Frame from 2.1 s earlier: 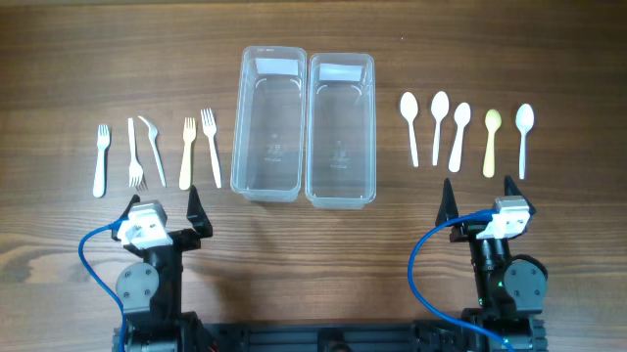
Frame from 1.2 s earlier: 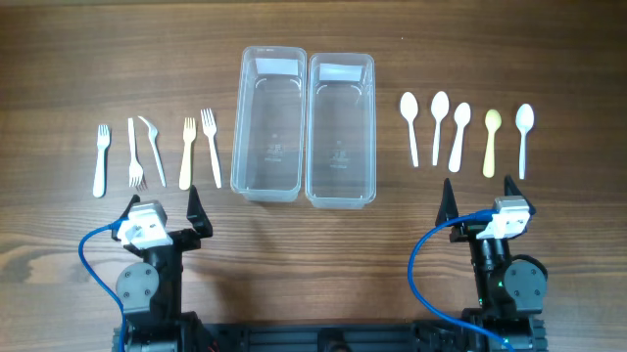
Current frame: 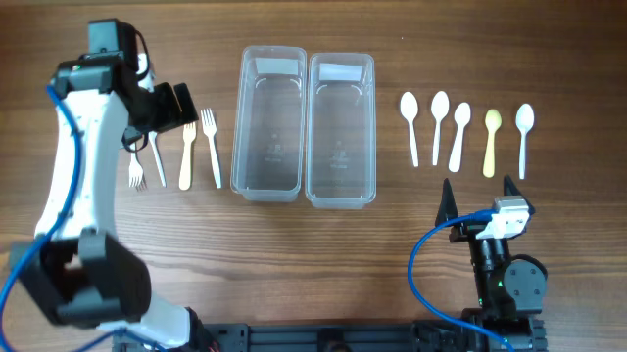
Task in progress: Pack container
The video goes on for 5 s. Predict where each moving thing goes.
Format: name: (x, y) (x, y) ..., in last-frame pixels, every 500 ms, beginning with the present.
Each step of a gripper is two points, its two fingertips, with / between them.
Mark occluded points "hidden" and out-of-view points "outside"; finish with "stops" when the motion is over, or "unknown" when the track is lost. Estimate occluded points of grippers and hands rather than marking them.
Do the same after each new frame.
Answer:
yellow plastic fork: (187, 153) (187, 153) (187, 153) (188, 151) (187, 136) (208, 101) (278, 122) (288, 137) (294, 141) stops
robot's left gripper: (143, 133)/(191, 116) (164, 128)/(200, 120) (176, 140)/(206, 135) (185, 142)/(198, 141) (190, 145)/(191, 145) (221, 80)/(222, 80) (279, 115)/(280, 115) (262, 123)/(280, 122) (156, 87)/(174, 79) (194, 136)/(212, 129) (207, 151)/(225, 145)

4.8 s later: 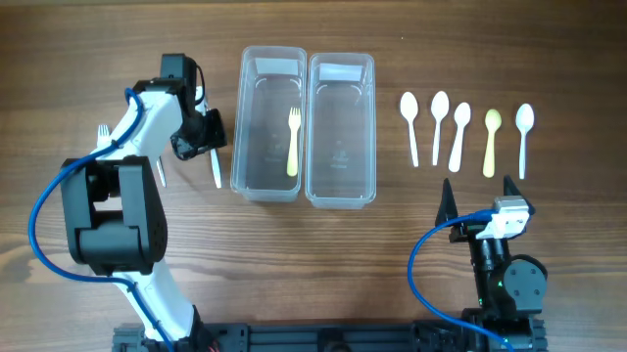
white plastic fork: (212, 145) (212, 145) (196, 140) (221, 70) (269, 112) (277, 125) (280, 130) stops
thin white plastic fork: (155, 149) (155, 149) (155, 149) (155, 149) (155, 149) (155, 149) (155, 149) (155, 149) (156, 148) (159, 146) (155, 128)
robot's left gripper: (206, 149)/(224, 143) (212, 147)/(216, 146) (197, 143)/(197, 143) (238, 63)/(238, 63) (270, 111)/(271, 111) (224, 90)/(244, 89) (131, 106)/(149, 100) (156, 147)/(175, 141) (140, 143)/(154, 136) (152, 145)/(161, 141) (156, 129)/(157, 129)

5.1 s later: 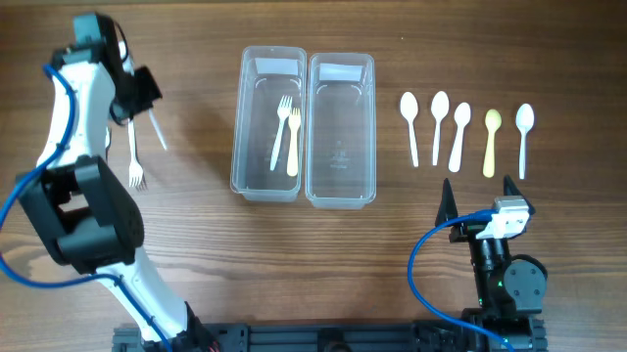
thin white plastic fork: (150, 110) (245, 113) (273, 149) (275, 157) (275, 157) (275, 157) (275, 157) (275, 157) (275, 157) (278, 158) (278, 162)
white plastic fork: (134, 156) (134, 156) (134, 156) (134, 156) (134, 156) (134, 156) (143, 154) (127, 90) (235, 96) (266, 125) (266, 130)
robot's left gripper: (150, 105)/(150, 105) (256, 92)/(257, 92) (247, 107)/(266, 107) (111, 105)/(134, 99) (126, 156)/(146, 150) (129, 154)/(146, 148) (145, 158)/(147, 157) (119, 104)/(120, 104) (251, 93)/(252, 93) (266, 121)/(276, 120) (162, 100)/(190, 97)

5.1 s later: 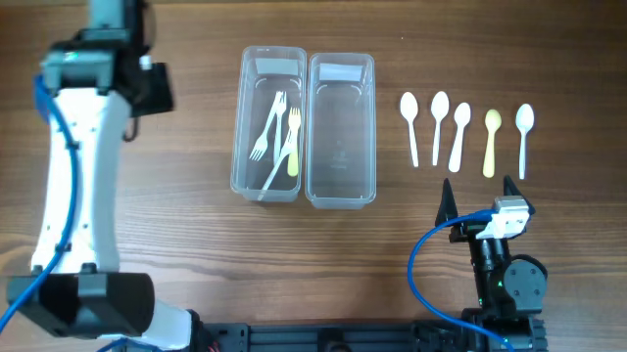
light blue plastic fork: hidden (101, 160) (101, 160) (102, 160) (107, 154) (96, 124) (192, 90) (265, 124) (282, 142) (286, 156) (287, 158)
robot's left gripper: (132, 103)/(162, 99) (51, 144)/(84, 133) (91, 162)/(119, 156) (99, 150)/(125, 146) (113, 156)/(118, 155) (99, 132)/(100, 131) (211, 78)/(213, 78) (274, 107)/(283, 107) (245, 97)/(280, 98) (146, 46)/(190, 35) (102, 56)/(151, 35)
robot's right gripper: (447, 182)/(501, 177) (447, 182)/(501, 177) (447, 182)/(501, 177) (447, 182)/(501, 177) (447, 182)/(501, 177) (447, 182)/(501, 177) (447, 182)/(501, 177) (447, 182)/(501, 177) (447, 182)/(501, 177) (456, 174)/(515, 171) (471, 53)/(534, 48)

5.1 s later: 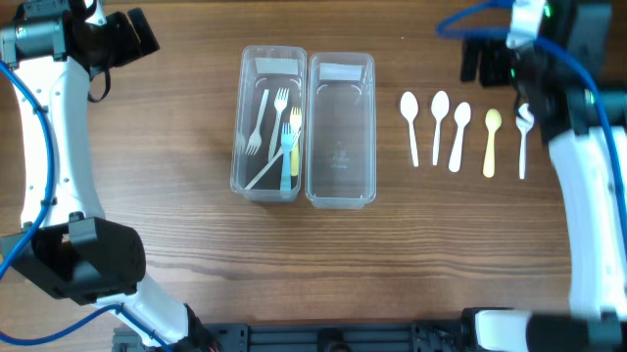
wide-handled white plastic spoon: (458, 135) (458, 135) (458, 135) (458, 135) (461, 136) (466, 102) (373, 83) (350, 100) (353, 120) (355, 140) (355, 140)
robot's left gripper: (103, 58)/(152, 37) (105, 65)/(154, 44) (106, 69)/(155, 47) (107, 73)/(156, 52) (108, 77)/(158, 56) (109, 78)/(158, 56) (109, 78)/(158, 56) (109, 78)/(158, 56) (109, 79)/(158, 57) (111, 86)/(160, 64) (111, 86)/(160, 64)
robot's right gripper: (464, 44)/(525, 38) (468, 85)/(515, 83) (460, 118)/(480, 119) (454, 129)/(473, 131) (459, 138)/(465, 139) (468, 103)/(471, 103) (361, 82)/(364, 81) (336, 106)/(355, 102) (439, 87)/(463, 89) (435, 129)/(455, 132) (443, 131)/(444, 131)

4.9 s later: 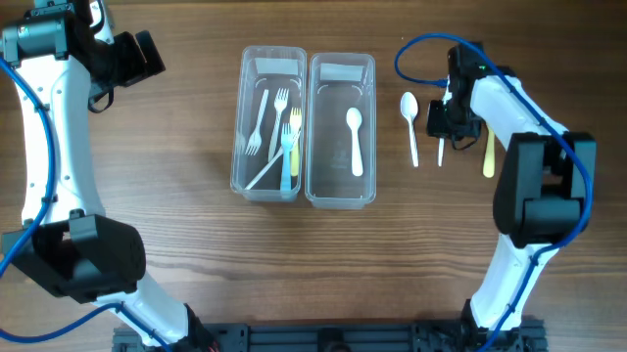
white plastic spoon: (444, 124) (425, 59) (337, 101) (331, 128) stops
white plastic spoon: hidden hidden (524, 136) (524, 136) (524, 136) (523, 136) (476, 115) (398, 80) (340, 89) (336, 112) (336, 115)
robot's right gripper: (443, 135)/(443, 135) (414, 74)/(415, 74) (339, 111)/(340, 111) (428, 57)/(455, 59) (536, 110)/(561, 118) (515, 152)/(533, 155) (520, 151)/(521, 151) (440, 63)/(441, 63) (340, 114)/(341, 114) (372, 59)/(409, 53) (503, 111)/(535, 119)

